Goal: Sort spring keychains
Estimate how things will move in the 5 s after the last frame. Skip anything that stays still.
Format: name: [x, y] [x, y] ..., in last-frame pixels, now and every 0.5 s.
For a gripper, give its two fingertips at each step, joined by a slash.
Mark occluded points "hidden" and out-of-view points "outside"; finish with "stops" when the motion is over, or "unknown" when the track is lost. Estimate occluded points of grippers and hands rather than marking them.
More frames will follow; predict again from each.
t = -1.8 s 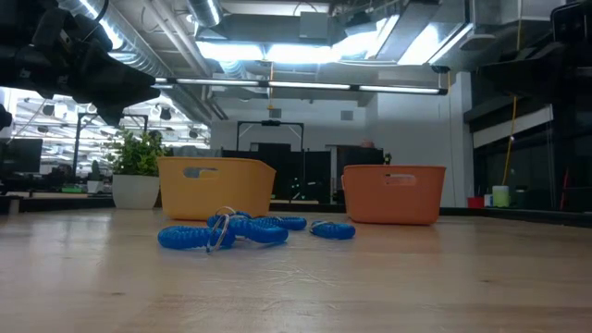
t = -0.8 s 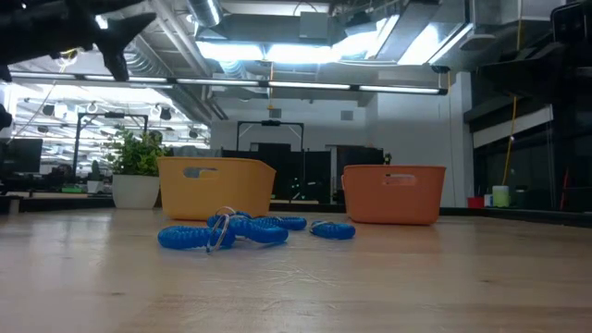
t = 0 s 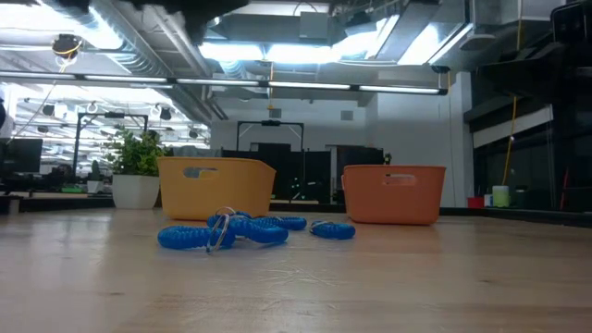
yellow plastic basket: [216, 189] [216, 189] [216, 189] [216, 189] [216, 189] [211, 188] [209, 188] [209, 188] [212, 188] [225, 189] [239, 189]
robot's left gripper: outside outside [360, 46]/[360, 26] [320, 152]/[323, 148] [291, 214]/[294, 215] [277, 221]/[279, 225] [331, 165]/[336, 167] [244, 145]/[239, 144] [180, 180]/[175, 186] [211, 174]/[210, 178] [260, 175]/[260, 176]

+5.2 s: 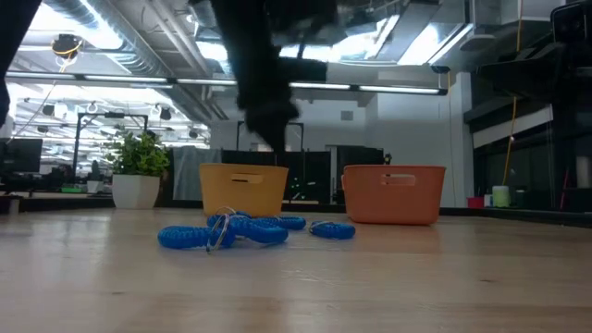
blue spring keychain: [280, 223] [280, 223] [280, 223] [280, 223] [280, 223] [280, 223] [280, 223] [281, 223] [286, 224] [292, 170] [291, 58]
robot's left gripper: [284, 156]/[284, 156] [319, 119]/[319, 119] [301, 208]/[301, 208] [313, 212]/[315, 214] [280, 206]/[280, 212] [280, 207]/[285, 214] [291, 210]/[297, 215] [284, 232]/[288, 240] [283, 240]/[283, 241] [300, 164]/[301, 164] [303, 45]/[304, 45]

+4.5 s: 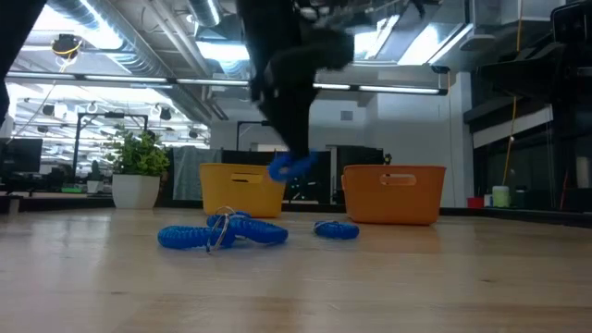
blue spring keychain: [292, 166] [290, 50] [290, 55] [282, 72] [272, 96] [262, 121] [253, 146] [245, 170] hidden hidden hidden
robot's left gripper: [302, 156]/[303, 156] [302, 39]/[303, 39] [297, 41]/[299, 41] [291, 66]/[292, 66] [269, 92]/[270, 93] [259, 104]/[260, 104] [258, 132]/[259, 133] [254, 166]/[255, 166] [245, 166]/[247, 167] [232, 163]/[239, 168] [239, 164]/[244, 168]

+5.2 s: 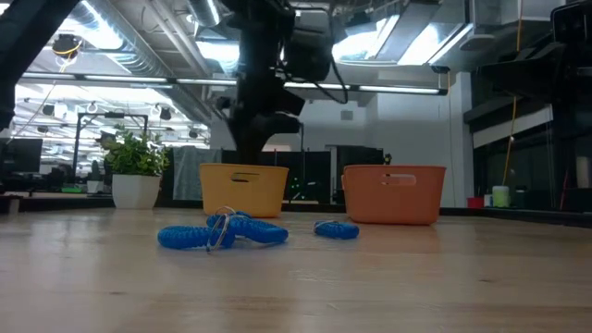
robot's left gripper: [247, 164]/[251, 167] [255, 156]/[258, 159] [290, 124]/[293, 123] [277, 113]/[278, 109] [251, 139]/[251, 136] [247, 166]/[245, 166] [243, 192]/[237, 200] [237, 200]/[228, 212] [236, 200]/[229, 212] [229, 222]/[221, 237] [221, 233]/[219, 237]

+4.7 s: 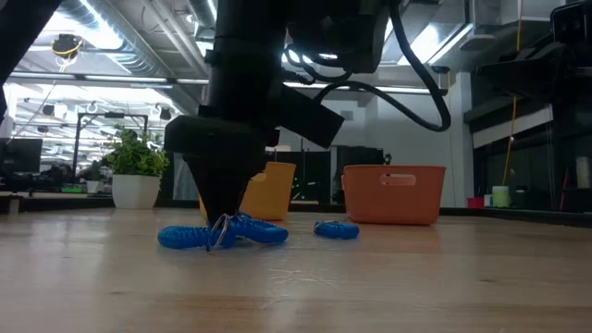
blue spring keychain: [229, 222] [225, 224] [250, 190] [318, 115] [323, 64] [291, 59] [271, 71] [245, 111] [244, 112] [243, 114] [250, 119]
robot's left gripper: [227, 225]/[219, 239] [219, 235]/[218, 237] [247, 197]/[247, 198] [321, 114]/[323, 114] [329, 53]/[331, 52] [296, 61]/[297, 61] [279, 64]/[281, 63] [256, 102]/[258, 101] [251, 98]/[253, 97] [253, 107]/[255, 106] [260, 112]/[261, 111]

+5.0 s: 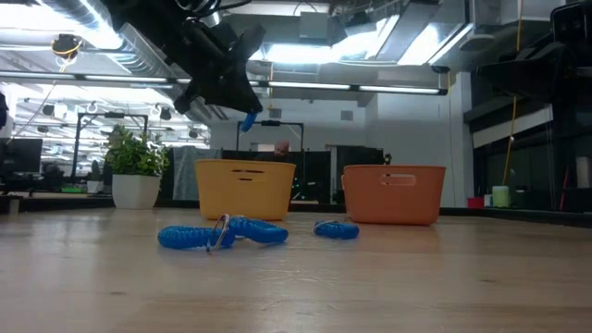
robot's left gripper: [260, 112]/[261, 111] [252, 115]/[260, 111] [249, 117]/[262, 111] [257, 118]/[269, 111] [282, 74]/[290, 62] [316, 50]/[325, 33] [349, 53]/[363, 34] [286, 85]/[302, 60] [189, 198]/[199, 190] [185, 207]/[193, 207] [191, 205]/[198, 209]

